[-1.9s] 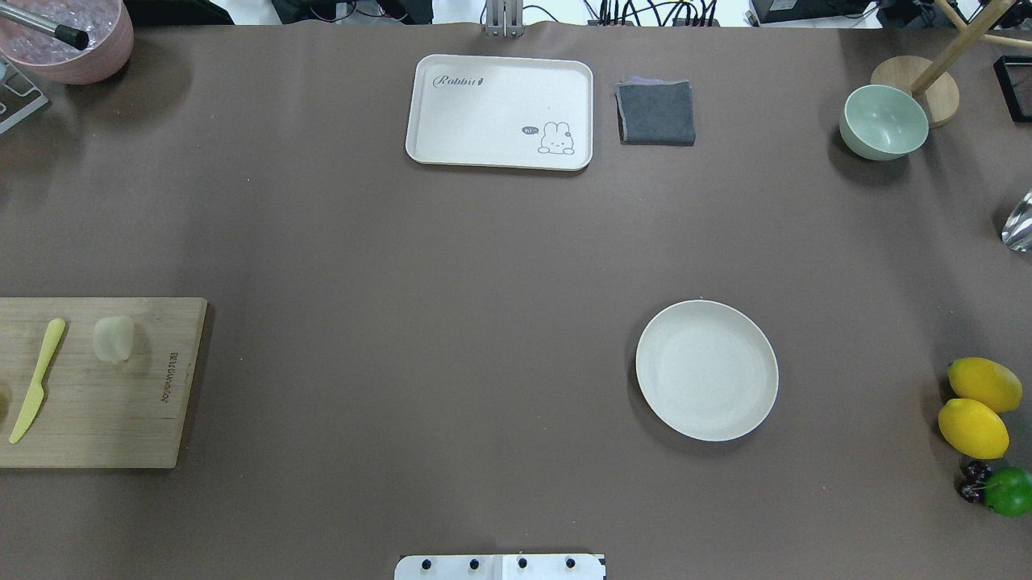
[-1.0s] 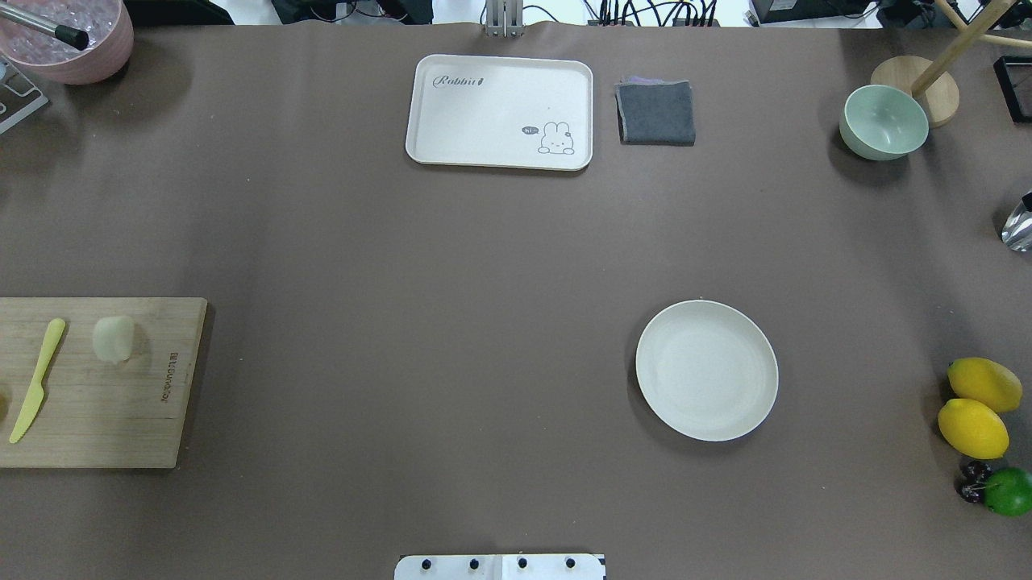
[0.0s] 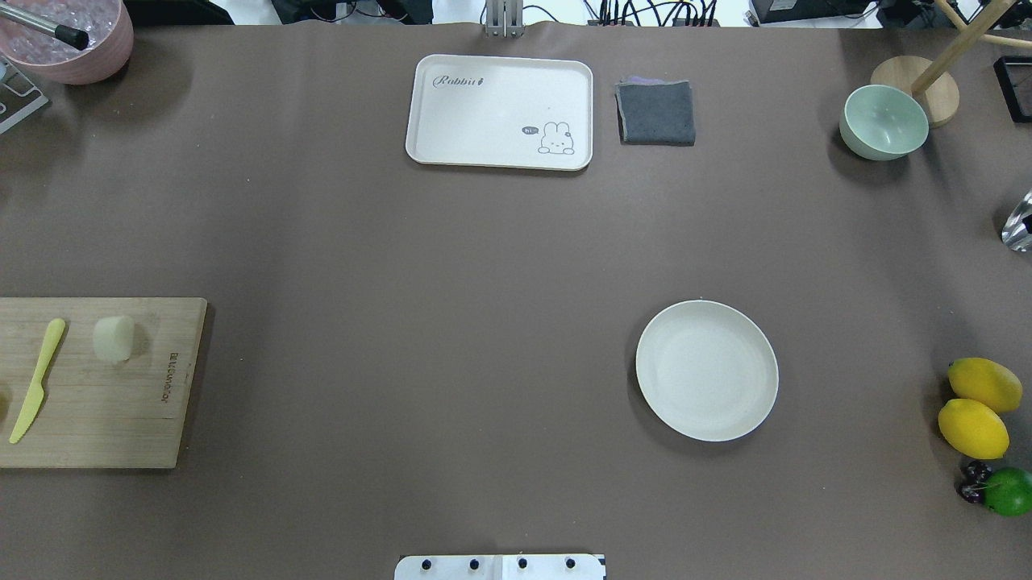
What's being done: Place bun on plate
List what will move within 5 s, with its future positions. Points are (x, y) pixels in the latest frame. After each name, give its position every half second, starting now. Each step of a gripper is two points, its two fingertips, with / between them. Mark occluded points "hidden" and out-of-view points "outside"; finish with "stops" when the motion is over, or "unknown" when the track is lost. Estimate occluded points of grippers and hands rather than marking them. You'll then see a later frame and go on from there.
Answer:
round white plate: (706, 369) (706, 369) (706, 369) (706, 369) (706, 369) (706, 369) (706, 369) (706, 369) (695, 369) (672, 356) (573, 336)
robot's right gripper: (1030, 228)/outside (1029, 228)/outside (1001, 237)/outside (858, 257)/(913, 257) (771, 296)/(817, 297) (753, 325)/(784, 324) (754, 341)/(771, 340) (754, 345)/(768, 344) (755, 350)/(761, 349) (740, 345)/(742, 345) (638, 329)/(640, 329)

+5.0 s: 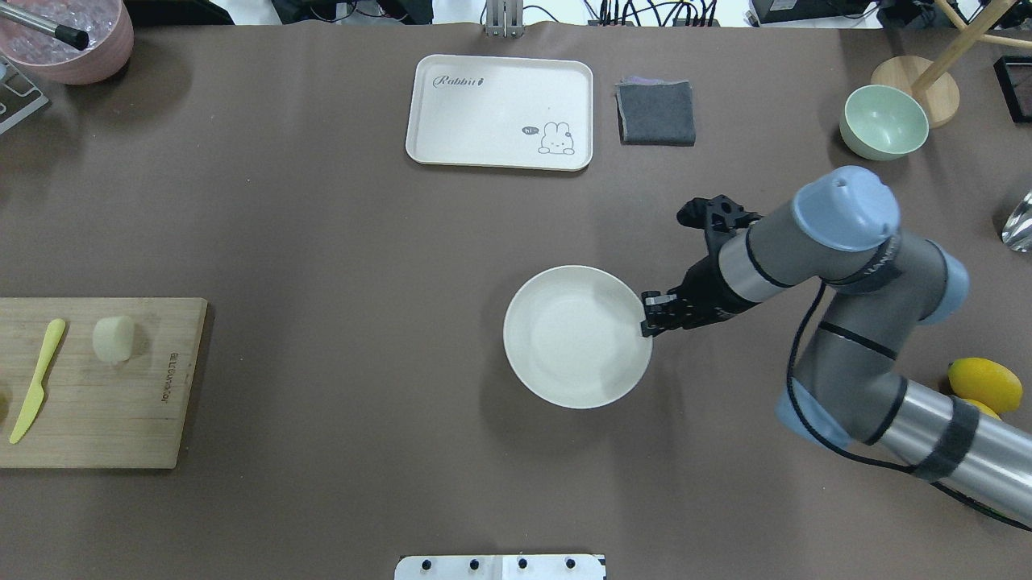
round white plate: (577, 337) (507, 331) (496, 333) stops
pale bun: (113, 338) (113, 338) (113, 338) (113, 338) (113, 338) (112, 338) (114, 336) (130, 324) (236, 286) (387, 292) (482, 339)
robot's left gripper: outside outside outside (13, 272)/(73, 261) (67, 310)/(125, 297) (70, 349)/(123, 340) (87, 349)/(123, 344) (129, 332)/(137, 331) (230, 287)/(237, 285) (384, 289)/(389, 288) (478, 344)/(482, 343)
robot's right gripper: (648, 329)/(650, 330) (570, 329)/(572, 329) (564, 330)/(566, 331) (555, 318)/(588, 322) (614, 277)/(668, 287) (673, 261)/(726, 270) (684, 265)/(737, 274) (694, 268)/(746, 278) (725, 255)/(777, 266) (837, 244)/(888, 250) (897, 247)/(949, 252)

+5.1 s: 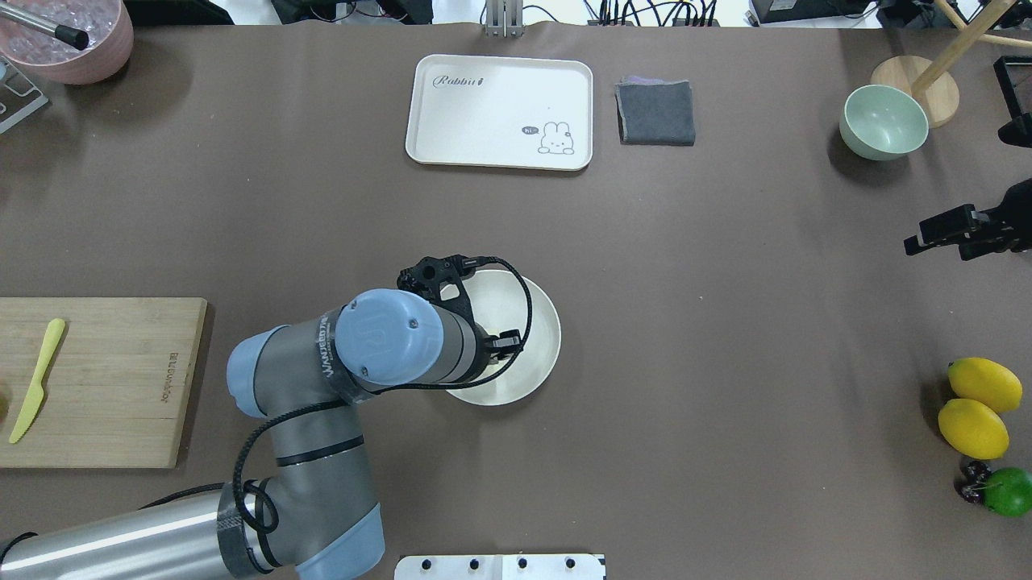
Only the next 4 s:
robot's left gripper: (487, 353)/(492, 352) (493, 366)/(513, 361) (490, 365)/(517, 359) (451, 336)/(511, 323) (293, 258)/(357, 256) outside/(51, 206) outside outside outside
robot's right gripper: (908, 248)/(960, 253) (932, 249)/(985, 253) (933, 248)/(985, 252) (956, 241)/(1008, 244) outside outside stops

